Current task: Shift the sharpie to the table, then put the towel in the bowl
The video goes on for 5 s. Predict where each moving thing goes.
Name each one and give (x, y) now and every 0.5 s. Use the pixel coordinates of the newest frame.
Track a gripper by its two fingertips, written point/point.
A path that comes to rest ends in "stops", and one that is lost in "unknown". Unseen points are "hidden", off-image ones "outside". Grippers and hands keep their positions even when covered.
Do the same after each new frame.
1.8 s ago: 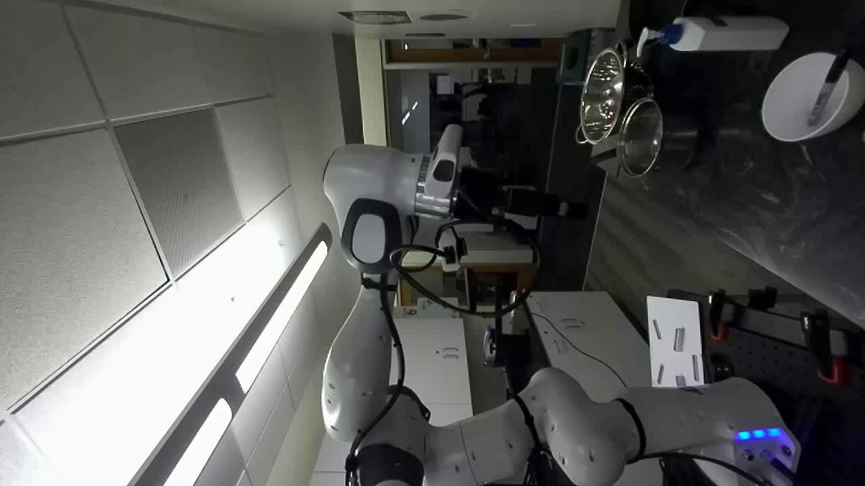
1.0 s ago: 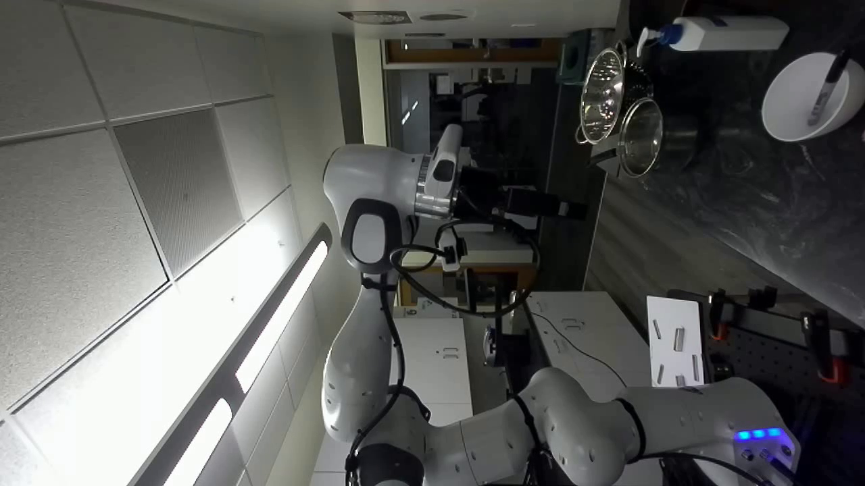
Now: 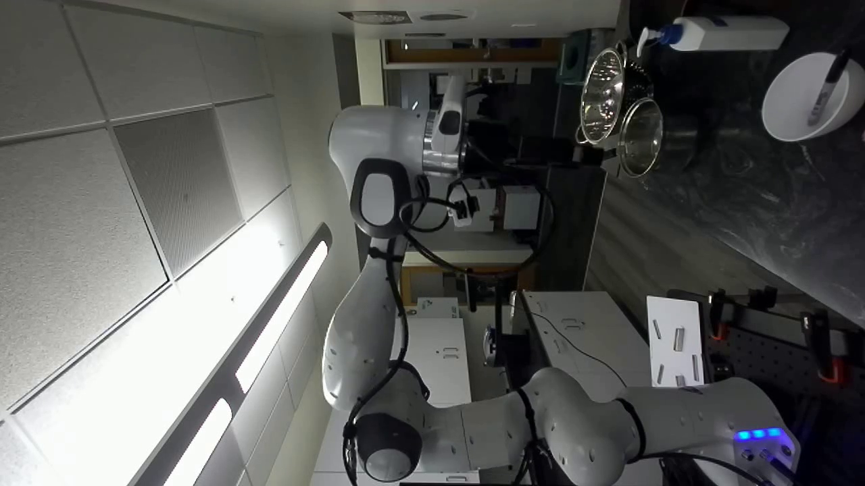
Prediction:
gripper: (601, 156)/(578, 162) (629, 74)/(601, 90) (645, 1)/(616, 27) outside/(637, 18) (709, 2)/(671, 17) (767, 28)/(723, 38) (800, 51)/(756, 54) (813, 73)/(772, 68) (808, 86)/(772, 78) (826, 88)/(787, 81) (853, 86)/(808, 83)

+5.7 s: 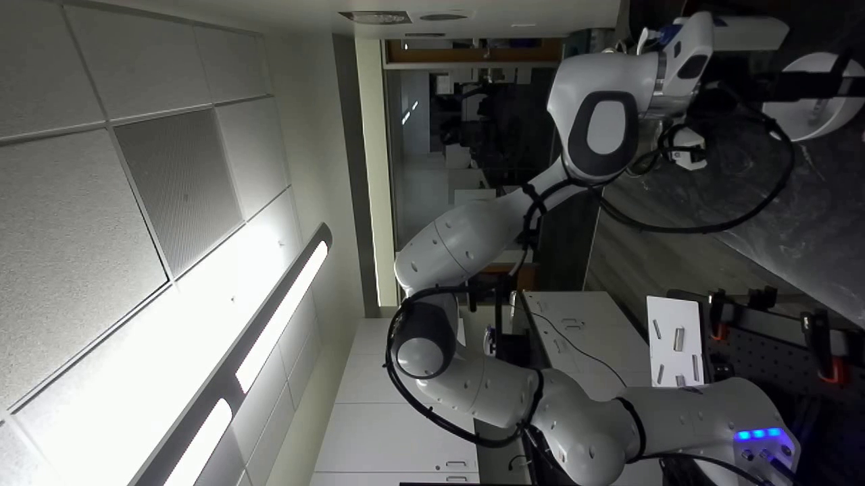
black sharpie marker: (827, 89) (828, 89) (833, 89) (832, 97) (842, 89) (851, 82) (856, 79) (859, 77) (815, 74) (839, 81) hidden
white bowl: (814, 97) (814, 97) (815, 97) (814, 109) (824, 107) (834, 63) (841, 47) stops
gripper: outside/(823, 88) outside/(821, 89) outside/(831, 89) (860, 80)/(848, 84) outside/(861, 73) outside/(864, 63) outside (863, 73)/(853, 79) (804, 63)/(795, 69) (836, 71)/(825, 72) outside/(857, 118)

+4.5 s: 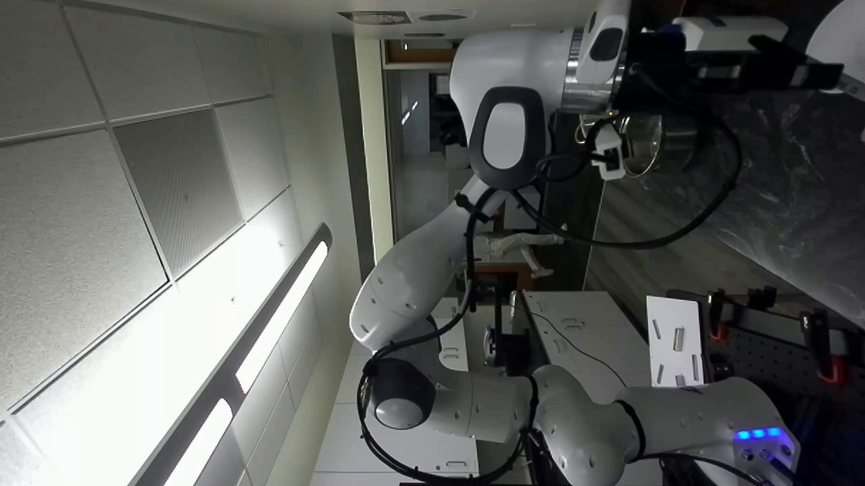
gripper: (841, 73)/(830, 74) outside/(858, 120) outside outside outside outside outside outside outside outside outside/(822, 105)

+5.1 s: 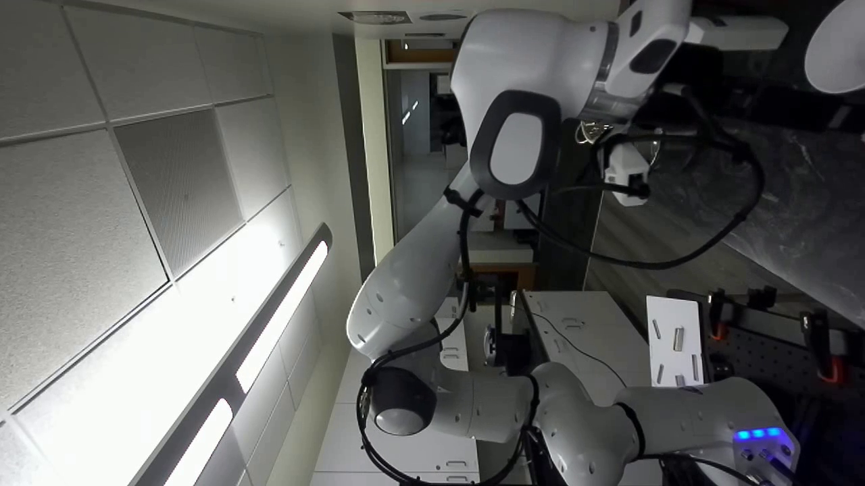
gripper: outside/(798, 105) (807, 125)/(734, 124) (835, 163)/(760, 167) outside/(807, 200) outside/(864, 248) outside outside outside outside outside outside

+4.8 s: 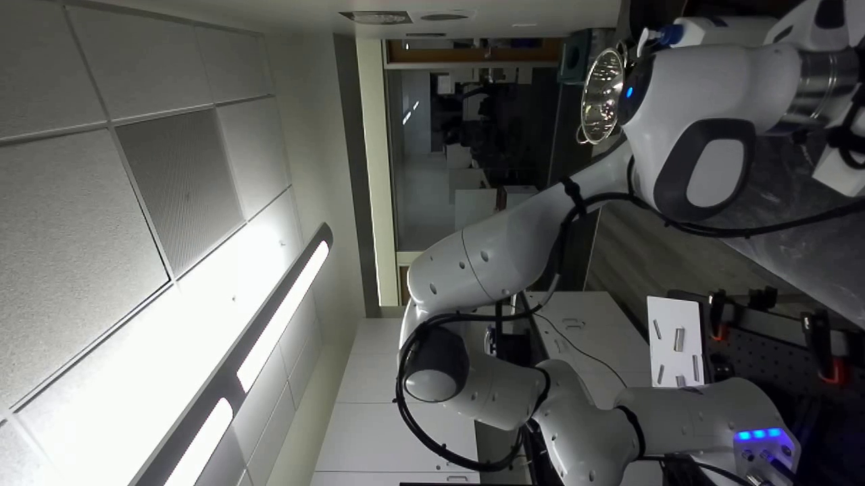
white bowl: hidden hidden hidden (837, 34) (837, 34) (837, 34) (837, 34) (844, 30) (852, 25) (857, 19) (849, 23)
pink towel: hidden hidden hidden hidden hidden (777, 70) (776, 68) (808, 65) (826, 57) (832, 46) (820, 38)
gripper: outside outside outside outside (816, 70)/(812, 74) (768, 67)/(765, 71) (762, 65)/(759, 69) (794, 66)/(791, 70) (823, 58)/(820, 61) (820, 42)/(817, 46) (806, 36)/(803, 39)

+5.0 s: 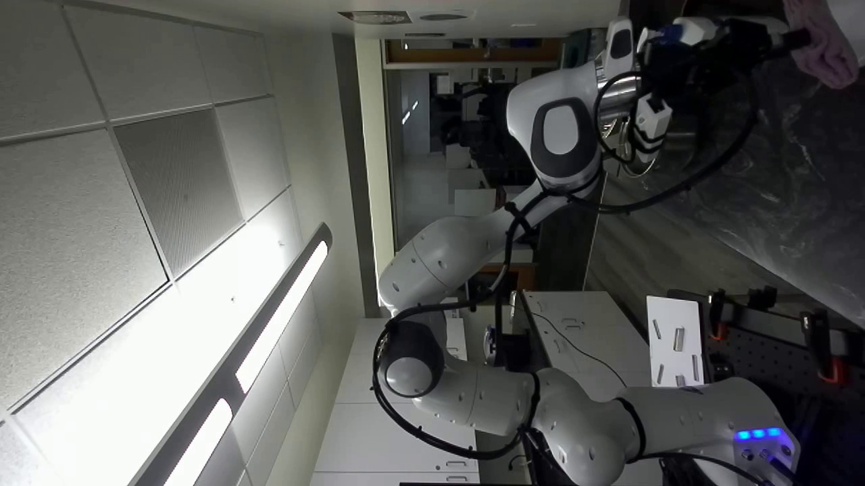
white bowl: (849, 23) (840, 23) (832, 28) stops
pink towel: (820, 38) (815, 33) (831, 32) stops
gripper: (806, 36)/(803, 39) (798, 28)/(796, 31) (822, 22)/(809, 41) (831, 12)/(800, 56) (808, 21)/(771, 61) (717, 40)/(687, 66) (649, 76)/(629, 92) (612, 140)/(596, 139) (605, 186)/(577, 191) (607, 199)/(577, 205) (607, 199)/(577, 205)

